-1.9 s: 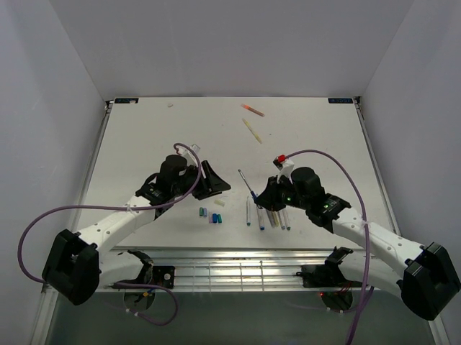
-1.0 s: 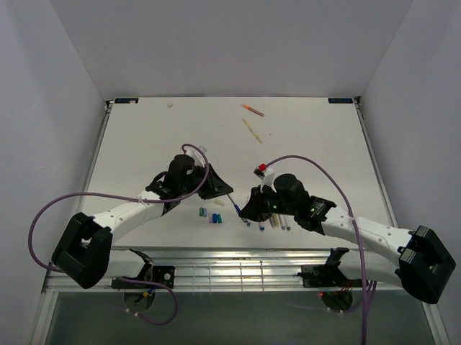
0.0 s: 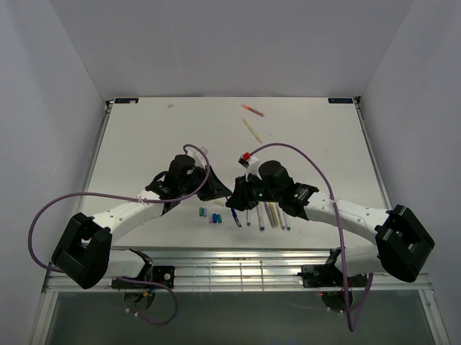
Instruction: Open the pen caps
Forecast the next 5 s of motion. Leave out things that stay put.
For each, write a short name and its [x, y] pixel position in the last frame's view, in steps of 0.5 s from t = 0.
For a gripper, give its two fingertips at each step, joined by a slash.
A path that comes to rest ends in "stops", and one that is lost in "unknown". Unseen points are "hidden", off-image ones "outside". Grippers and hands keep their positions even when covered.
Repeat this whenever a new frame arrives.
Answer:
blue ballpoint pen: [233, 210] [233, 211] [238, 206] [240, 197] [234, 190] [233, 188] [232, 187] [231, 184] [229, 185] [231, 172] [239, 165]
clear pen cap with blue clip: [238, 221] [238, 222] [244, 223] [244, 214] [236, 207] hidden hidden hidden hidden hidden [231, 215]
robot's left gripper: [230, 193]/[231, 193] [230, 194]/[232, 193] [220, 190]/[230, 187] [225, 210]/[232, 210] [234, 211]/[240, 211] [237, 213]/[242, 213] [241, 210]/[242, 210] [239, 208]/[240, 209] [241, 214]/[241, 214] [233, 199]/[234, 199] [239, 223]/[239, 223]
robot's right gripper: [226, 204]/[229, 201] [225, 205]/[227, 204] [233, 205]/[233, 205] [233, 189]/[233, 189] [228, 188]/[229, 188] [225, 187]/[226, 187] [226, 188]/[227, 188] [225, 183]/[225, 183] [223, 189]/[223, 189] [227, 175]/[228, 175] [234, 164]/[235, 164]

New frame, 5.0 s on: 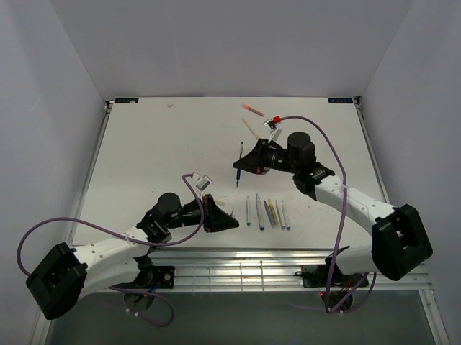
blue ballpoint pen: [239, 165] [271, 175] [294, 198] [294, 206] stops
clear pen cap with blue clip: [231, 215] hidden hidden hidden hidden hidden hidden hidden hidden [189, 206] [189, 206]
slim yellow highlighter: [252, 131] [252, 131] [252, 131] [252, 131] [252, 131] [252, 131] [252, 131] [250, 131] [243, 138] [235, 163] [228, 193]
translucent cap of yellow highlighter: hidden [259, 140] [259, 140] [259, 140] [259, 140] hidden hidden hidden [250, 149] [244, 174] [237, 204]
robot's left gripper: [238, 223]/[239, 223] [205, 207]/[206, 207] [186, 218]/[188, 217] [190, 209]/[193, 208] [189, 210]/[195, 207] [186, 212]/[194, 207] [186, 208]/[194, 204] [187, 207]/[195, 203] [187, 204]/[195, 200] [199, 187]/[210, 182] [208, 194]/[218, 187]
robot's right gripper: [234, 164]/[235, 164] [265, 169]/[266, 169] [292, 201]/[293, 201] [291, 206]/[295, 206] [290, 202]/[299, 202] [268, 155]/[285, 153] [253, 137]/[265, 133] [251, 135]/[257, 133] [244, 137]/[244, 137] [235, 164]/[236, 164] [225, 196]/[226, 196]

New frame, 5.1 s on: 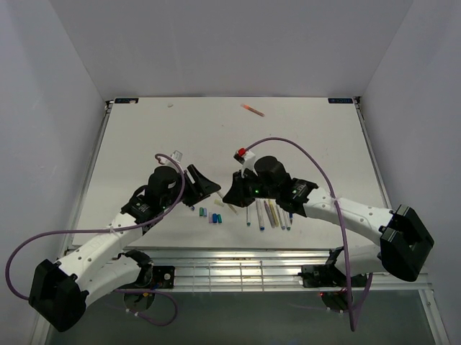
slim yellow highlighter: [226, 201] [223, 203] [223, 204] [224, 204] [227, 201] [227, 189] [219, 182] [218, 180] [217, 177] [215, 173] [211, 171]
translucent cap of yellow highlighter: [236, 212] [232, 215] [230, 216] [231, 218] [235, 218] [232, 208] [223, 203] hidden hidden hidden hidden
robot's left gripper: [210, 193]/[220, 186] [220, 189]/[221, 188] [221, 190]/[221, 190] [222, 191]/[223, 191] [206, 184]/[219, 176] [213, 203]/[223, 199] [220, 200]/[228, 198] [226, 199]/[226, 198] [224, 198]/[225, 198] [222, 196]/[222, 196] [218, 193]/[219, 193]
robot's right gripper: [223, 199]/[224, 199] [220, 201]/[221, 201] [220, 202]/[226, 198] [218, 205]/[220, 204] [225, 206]/[226, 206] [222, 185]/[222, 184] [215, 184]/[216, 184] [213, 184]/[214, 184] [213, 182]/[214, 182] [211, 180]/[212, 180] [210, 176]/[211, 176]

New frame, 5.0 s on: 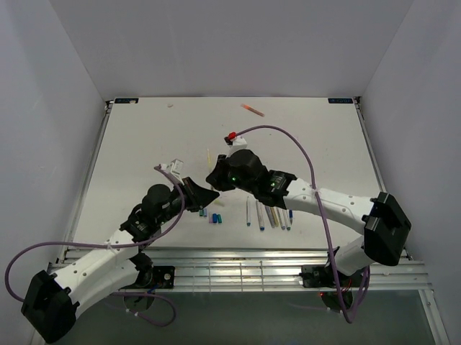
slim yellow highlighter: [210, 171] [224, 160] [241, 162] [266, 176] [290, 192] [300, 203] [298, 204] stops
translucent cap of yellow highlighter: hidden [212, 205] hidden hidden hidden hidden [189, 210] stops
robot's left gripper: [218, 194]/[218, 194] [217, 209]/[217, 209] [197, 202]/[198, 202] [180, 212]/[180, 211] [180, 213]/[181, 212] [185, 211]/[185, 210] [184, 212]/[187, 209] [183, 212]/[189, 208] [181, 212]/[189, 206] [180, 209]/[191, 201] [182, 205]/[196, 196]
robot's right gripper: [209, 177]/[210, 177] [220, 164]/[220, 164] [231, 166]/[232, 166] [263, 181]/[264, 181] [286, 197]/[287, 197] [299, 206]/[300, 206] [298, 207]/[301, 208] [294, 206]/[302, 208] [294, 200]/[304, 201] [282, 145]/[299, 145] [265, 117]/[284, 112]

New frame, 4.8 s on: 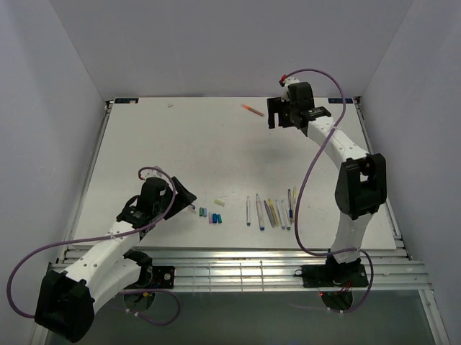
orange highlighter: [253, 110] [253, 110] [253, 110] [253, 110] [253, 110] [253, 110] [251, 111] [249, 113] [248, 117] [243, 132] [236, 164]
translucent orange cap: [244, 106] [244, 106] [244, 106] [244, 106] [244, 106] [244, 106] [243, 106] [241, 107] [240, 111] [236, 125] [229, 156]
robot's left gripper: [180, 206]/[194, 197] [185, 200]/[199, 191] [189, 196]/[203, 188] [191, 194]/[204, 186] [192, 192]/[205, 184] [193, 192]/[206, 184] [193, 191]/[206, 183] [193, 191]/[206, 184] [193, 192]/[206, 184] [192, 191]/[205, 183] [198, 181]/[211, 172]
robot's right gripper: [270, 122]/[289, 119] [260, 120]/[277, 114] [255, 114]/[270, 107] [252, 117]/[267, 110] [250, 116]/[265, 109] [249, 118]/[263, 112] [247, 119]/[260, 115] [249, 119]/[258, 115] [248, 120]/[251, 119] [247, 131]/[247, 131] [243, 178]/[244, 178]

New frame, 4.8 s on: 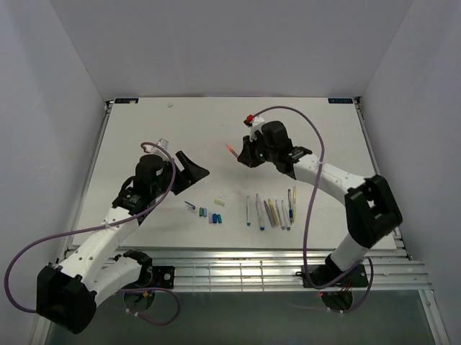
orange highlighter: [235, 153] [240, 184] [234, 190] [230, 192] [228, 193] [228, 194] [227, 195] [228, 191] [234, 199] [241, 206] [265, 198]
translucent orange cap: [228, 146] [233, 176] [225, 182] [221, 184] [220, 185] [220, 185] [219, 186] [221, 183] [211, 177] [200, 172] [185, 184]
robot's left gripper: [195, 180]/[208, 171] [208, 185]/[218, 175] [215, 188]/[223, 178] [219, 186]/[223, 179] [221, 184]/[223, 182] [222, 183]/[223, 182] [221, 184]/[222, 182] [221, 180]/[222, 178] [224, 177]/[225, 176] [204, 158]/[205, 156] [183, 188]/[184, 187]
robot's right gripper: [240, 158]/[240, 157] [246, 192]/[246, 192] [238, 196]/[239, 196] [234, 199]/[234, 198] [233, 198]/[233, 198] [228, 200]/[231, 198] [223, 195]/[223, 195] [225, 193]/[226, 193] [228, 191]/[230, 191] [232, 222]/[232, 221] [269, 195]/[270, 194]

